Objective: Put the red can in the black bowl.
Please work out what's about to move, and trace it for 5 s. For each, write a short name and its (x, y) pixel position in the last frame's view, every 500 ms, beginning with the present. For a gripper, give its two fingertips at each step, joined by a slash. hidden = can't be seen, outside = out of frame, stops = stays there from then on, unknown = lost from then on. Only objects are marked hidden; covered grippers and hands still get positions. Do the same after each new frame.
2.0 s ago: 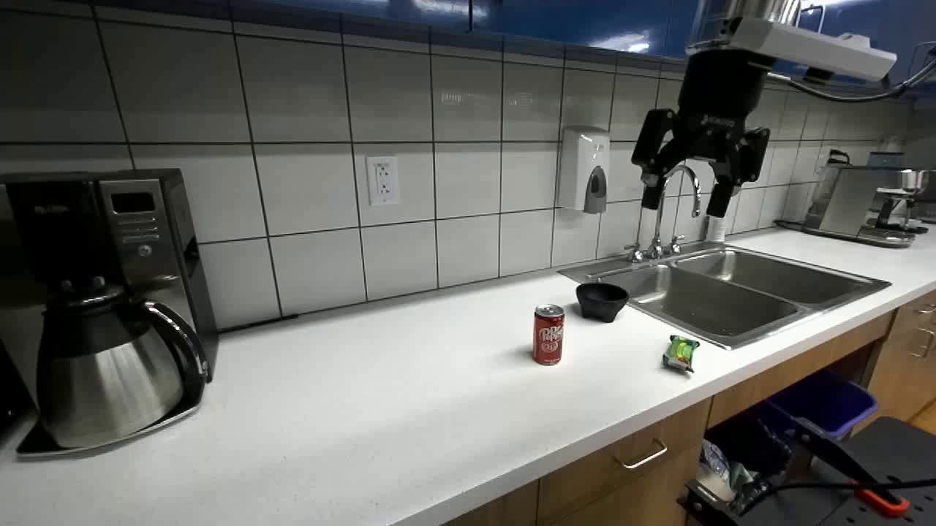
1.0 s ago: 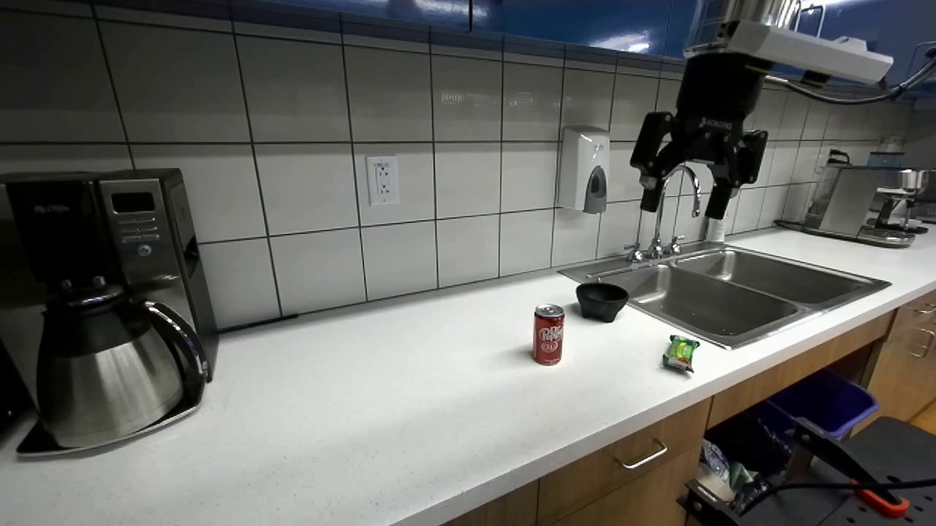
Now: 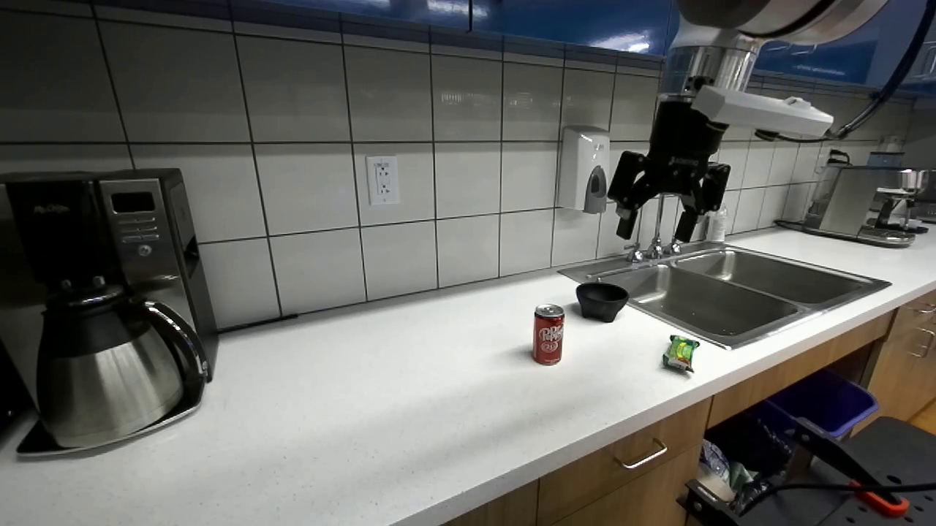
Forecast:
gripper: (678, 239)/(626, 238) (668, 259)/(619, 261) (651, 274)/(605, 278) (628, 285)/(585, 291) (604, 297)/(562, 304) (591, 304)/(551, 312) (589, 310)/(549, 318) (583, 319)/(543, 326) (577, 322)/(537, 329) stops

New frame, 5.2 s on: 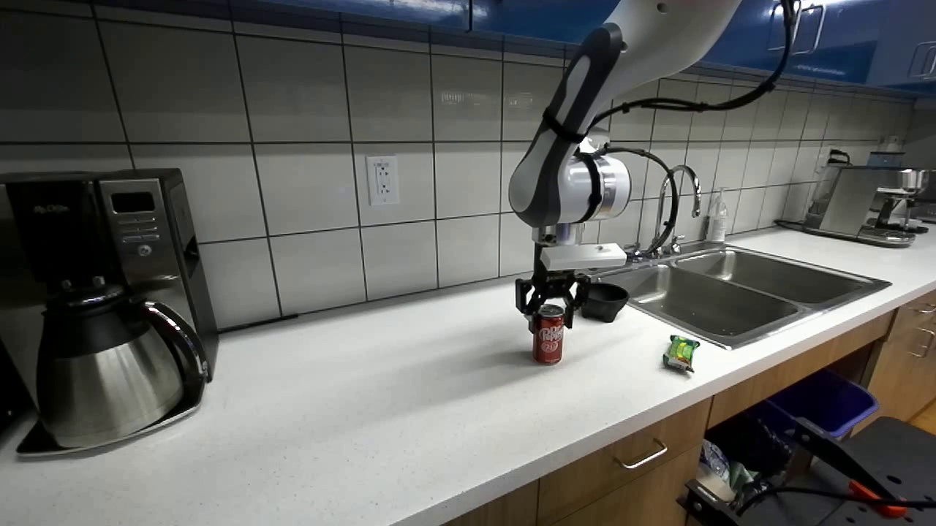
red soda can: (548, 335) (549, 330) (549, 325) (550, 319) (556, 301) (564, 289) (572, 279) (581, 269) (590, 270) (594, 268) (597, 273)
gripper: (567, 326)/(533, 332) (562, 329)/(536, 333) (562, 327)/(535, 332) (564, 313)/(538, 317) (571, 297)/(544, 300) (579, 284)/(551, 286) (588, 274)/(560, 275) (598, 264)/(570, 264) (605, 266)/(578, 265) (610, 264)/(584, 263) (610, 273)/(584, 272)

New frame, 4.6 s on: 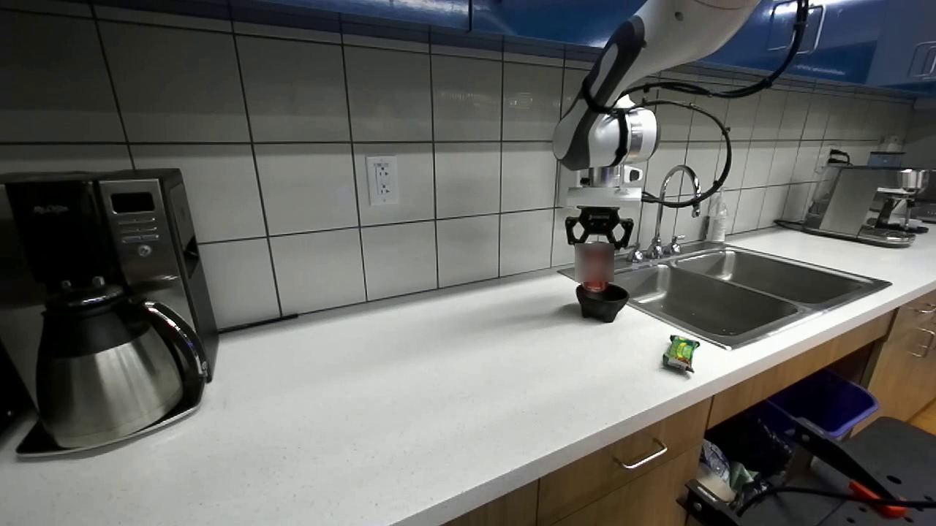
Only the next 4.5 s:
red soda can: (595, 267) (597, 275) (599, 282) (602, 292) stops
gripper: (611, 264)/(584, 263) (609, 276)/(584, 275) (614, 284)/(589, 283) (616, 291)/(591, 290) (621, 287)/(584, 285) (620, 285)/(582, 283) (614, 282)/(577, 280) (616, 278)/(578, 276) (621, 275)/(580, 272) (631, 275)/(587, 272)

